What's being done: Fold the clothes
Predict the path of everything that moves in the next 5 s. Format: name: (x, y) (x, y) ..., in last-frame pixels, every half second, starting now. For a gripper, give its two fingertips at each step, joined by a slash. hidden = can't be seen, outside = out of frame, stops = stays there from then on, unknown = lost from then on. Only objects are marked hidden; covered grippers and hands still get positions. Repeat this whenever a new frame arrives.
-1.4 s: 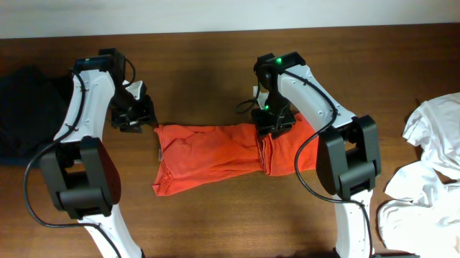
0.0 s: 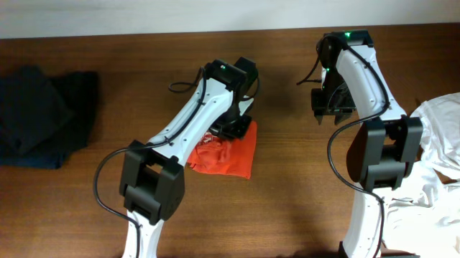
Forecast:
red T-shirt with white logo: (219, 145) (218, 144) (216, 143) (216, 143) (216, 143) (216, 143) (218, 144) (221, 145) (236, 144) stops
robot's left gripper: (228, 140)/(234, 142) (166, 107)/(180, 104) (172, 129)/(186, 126) (172, 129)/(186, 126) (172, 129)/(186, 126) (172, 130)/(186, 127) (172, 130)/(186, 127) (182, 98)/(196, 98) (189, 135)/(199, 134) (207, 138)/(218, 140) (199, 143)/(203, 143)
robot's right gripper: (320, 124)/(335, 124) (242, 123)/(254, 116) (231, 130)/(232, 130) (228, 138)/(245, 130) (227, 161)/(228, 161) (221, 147)/(236, 139) (263, 173)/(266, 172) (245, 154)/(247, 153) (285, 119)/(286, 119) (243, 176)/(248, 176) (272, 177)/(277, 176)

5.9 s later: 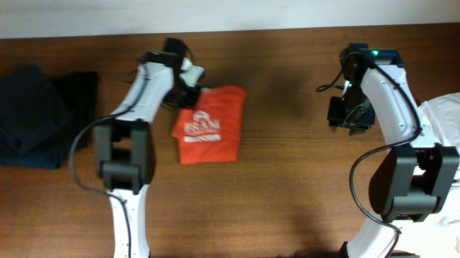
red T-shirt with white logo: (211, 126) (57, 88) (35, 103) stops
robot's left gripper: (195, 107)/(195, 107) (27, 67)/(28, 67) outside/(3, 106) (90, 101)/(126, 92) (103, 132)/(146, 132) (106, 194)/(149, 195) (105, 195)/(149, 195) (105, 195)/(149, 195) (104, 193)/(148, 193) (118, 164)/(158, 164) (118, 164)/(158, 165)
robot's right gripper: (335, 131)/(350, 134) (344, 132)/(359, 135) (344, 132)/(359, 135) (318, 133)/(352, 140) (334, 159)/(373, 163) (339, 169)/(380, 173) (335, 155)/(377, 152) (329, 156)/(367, 156) stops

